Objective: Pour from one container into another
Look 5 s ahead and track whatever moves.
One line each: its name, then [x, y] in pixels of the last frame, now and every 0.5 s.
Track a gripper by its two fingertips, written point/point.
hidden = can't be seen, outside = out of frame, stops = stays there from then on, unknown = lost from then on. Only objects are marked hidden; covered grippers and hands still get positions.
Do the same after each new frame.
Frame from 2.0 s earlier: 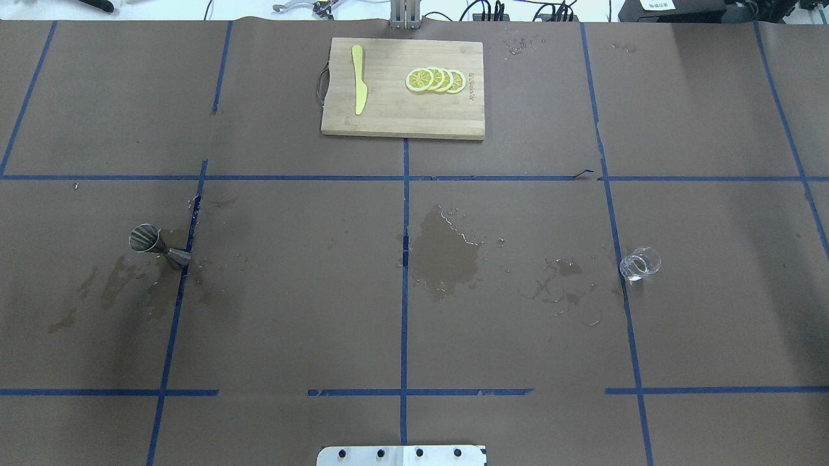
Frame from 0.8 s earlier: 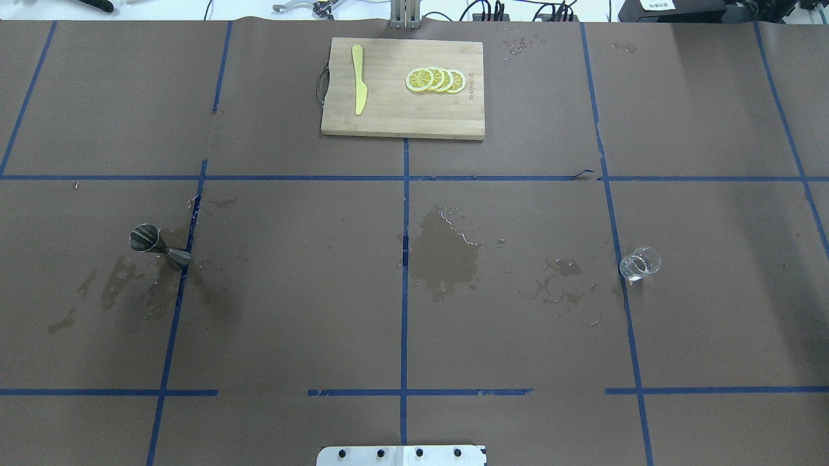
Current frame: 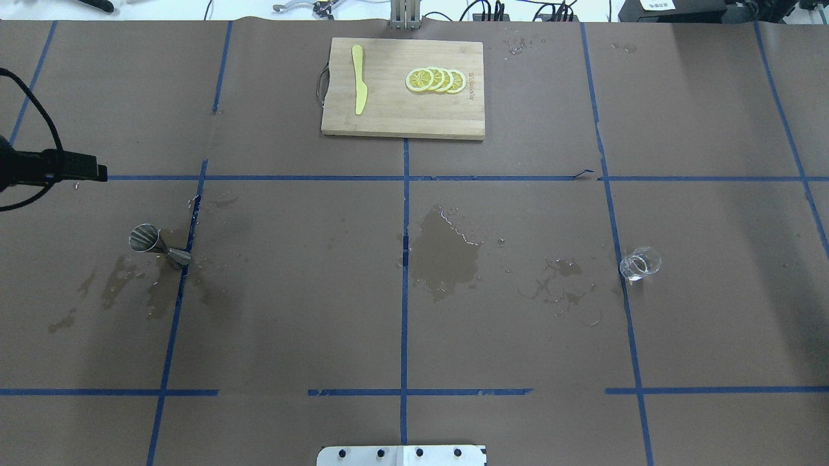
steel jigger: [159, 247] [159, 247] [159, 247] [159, 247] [159, 247] [159, 247] [159, 247] [159, 244] [160, 237] [172, 224] [201, 209]
robot's left gripper: [47, 179]/[103, 175] [104, 263]/[159, 256] [116, 279]/[172, 272] [121, 268]/[175, 259] [145, 255]/[196, 246] [142, 245]/[191, 236] [150, 241]/[182, 235] [152, 241]/[178, 236] [165, 235]/[177, 232] [179, 225]/[191, 222] [218, 208]/[230, 207]
robot's right gripper: outside outside outside [806, 170]/outside [769, 178]/[826, 187] [749, 184]/[806, 194] [740, 189]/[797, 200] [739, 188]/[796, 200] [739, 188]/[796, 199] [716, 197]/[775, 206] [658, 238]/[716, 244]

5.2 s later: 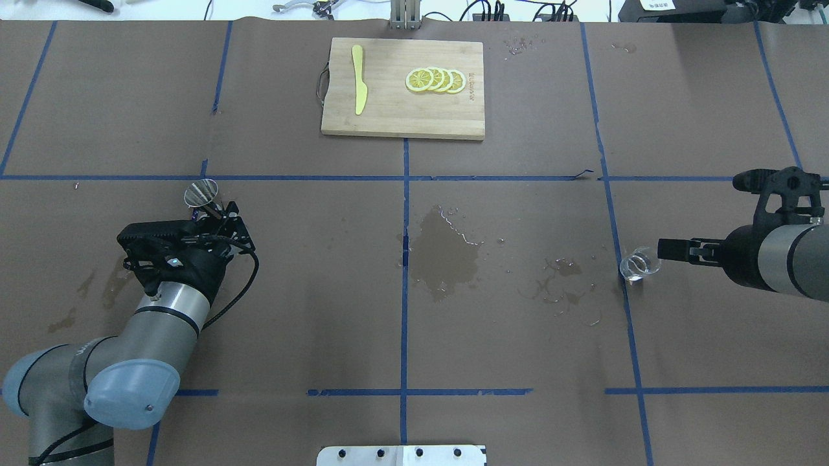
steel jigger: [211, 205] [222, 196] [234, 187] [240, 183] stops
robot's left gripper: [223, 205]/[235, 204] [238, 195]/[250, 196] [250, 184]/[263, 186] stops
robot's right gripper: [660, 249]/[716, 253] [645, 264]/[699, 262] [638, 267]/[689, 261] [629, 266]/[679, 259] [624, 271]/[674, 263] [618, 270]/[668, 263] [606, 270]/[654, 262] [611, 270]/[657, 262] [611, 269]/[657, 261] [614, 263]/[658, 256] [613, 261]/[656, 254]

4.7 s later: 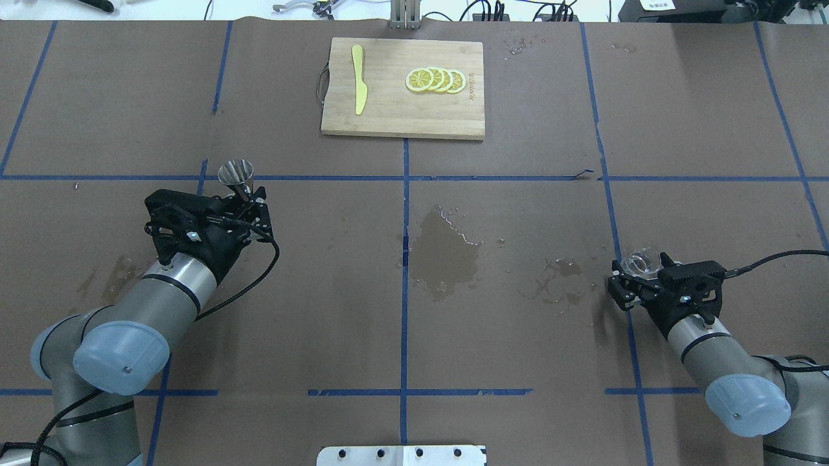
steel jigger: [242, 185] [243, 185] [245, 184] [254, 181] [309, 180] [347, 197] [375, 214] [391, 223] [411, 230] [422, 229] [425, 229]
small clear glass cup: [640, 265] [640, 265] [640, 264] [640, 245] [623, 220] [592, 203] [551, 191] [511, 184] hidden hidden hidden
robot's left gripper: [252, 187]/[264, 189] [252, 186]/[264, 189] [254, 186]/[266, 188] [264, 183]/[276, 185] [321, 184]/[333, 187] [358, 202]/[370, 206] [382, 218]/[392, 224] [395, 230]/[405, 237] [412, 235]/[421, 243] [424, 235]/[434, 242] [429, 234]/[438, 241]
robot's right gripper: [614, 262]/[658, 255] [613, 261]/[653, 254] [620, 256]/[646, 252] [618, 239]/[643, 234] [600, 216]/[625, 207] [567, 199]/[593, 187] [528, 193]/[553, 175] [490, 193]/[515, 171] [472, 192]/[496, 167] [463, 198]/[483, 171] [460, 208]/[477, 180]

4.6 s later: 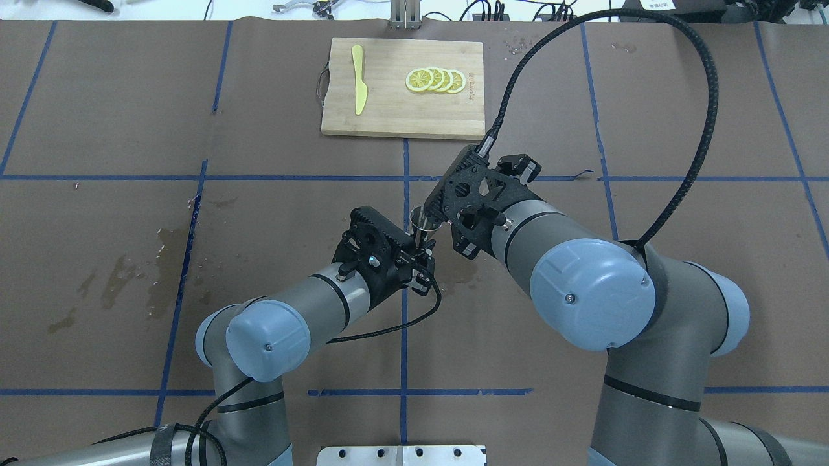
small clear glass cup: hidden hidden hidden [474, 168] [463, 161] [458, 163] [455, 168] stops
robot's right gripper: [462, 201]/[481, 174] [460, 209]/[477, 181] [458, 204]/[473, 175] [458, 191]/[472, 161] [454, 179]/[466, 148] [455, 174]/[465, 143] [456, 176]/[464, 144] [454, 185]/[460, 154] [457, 181]/[460, 149] stops

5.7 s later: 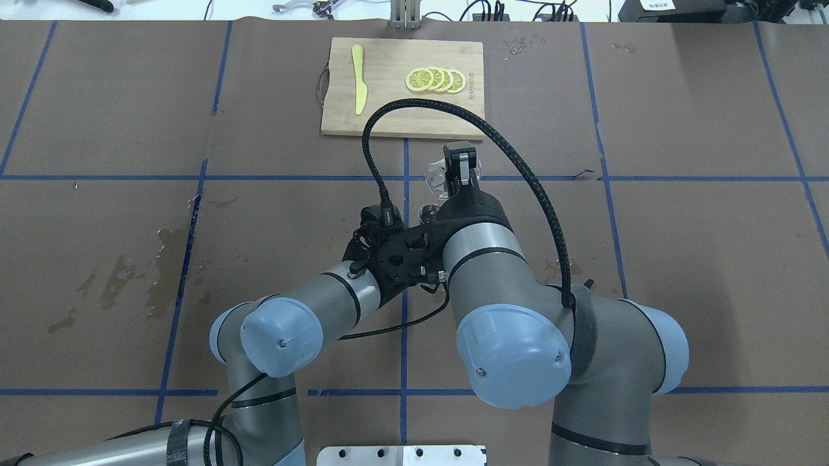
steel jigger: [430, 228] [430, 228] [430, 227] [429, 224] [421, 215] [403, 201] [337, 179] [250, 154] [159, 164] [98, 162] [110, 184]
small clear glass cup: [447, 176] [443, 175] [443, 171] [461, 162] [483, 153] hidden hidden [628, 186] [664, 186] [680, 183] [684, 184]
robot's left gripper: [434, 232]/[444, 239] [436, 232]/[445, 239] [437, 231]/[446, 238] [436, 228]/[446, 235] [432, 219]/[442, 226] [406, 202]/[417, 208] [340, 160]/[350, 165] [255, 157]/[267, 161] [166, 168]/[177, 169] [112, 163]/[123, 162] [123, 188]/[134, 187]
robot's right gripper: [451, 181]/[449, 150] [447, 179]/[447, 148] [443, 175]/[449, 143] [453, 164]/[465, 132] [482, 158]/[503, 131] [521, 157]/[547, 135] [563, 165]/[592, 150] [601, 189]/[631, 187] [637, 184]/[667, 186] [652, 182]/[681, 184] [658, 182]/[686, 184]

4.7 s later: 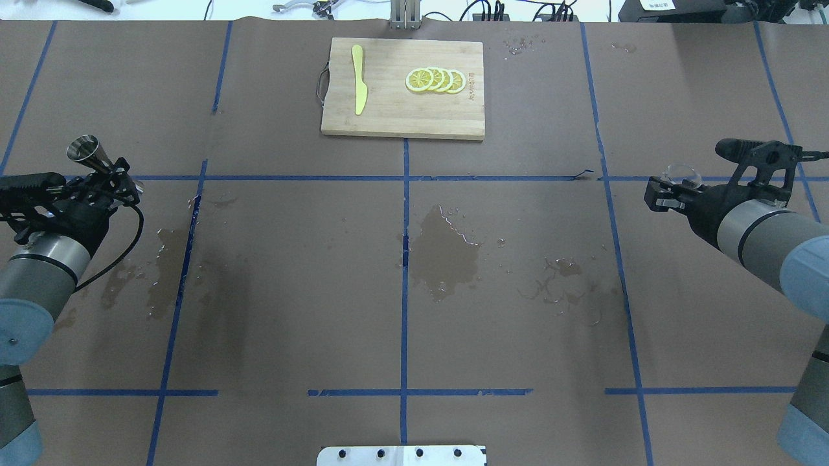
steel jigger: [98, 162] [122, 206] [133, 221] [146, 232] [150, 235] [154, 237] stops
small clear glass cup: [680, 183] [688, 185] [691, 184] [698, 184] [698, 184] [698, 184] [697, 184] [695, 187] [683, 203] [669, 222] [647, 244]
robot's left gripper: [112, 173]/[124, 171] [132, 202]/[144, 200] [148, 217]/[159, 216] [154, 224]/[165, 223] [156, 226]/[168, 225] [152, 226]/[173, 225] [145, 230]/[186, 228] [137, 246]/[186, 248] [125, 270]/[174, 276] [116, 287]/[164, 299] [105, 297]/[152, 313]
robot's right gripper: [656, 183]/[684, 185] [661, 181]/[689, 183] [666, 179]/[694, 181] [670, 180]/[699, 182] [671, 180]/[699, 182] [672, 179]/[700, 181] [671, 179]/[700, 181] [669, 183]/[697, 184] [663, 194]/[692, 195] [646, 217]/[674, 218] [628, 232]/[655, 232]

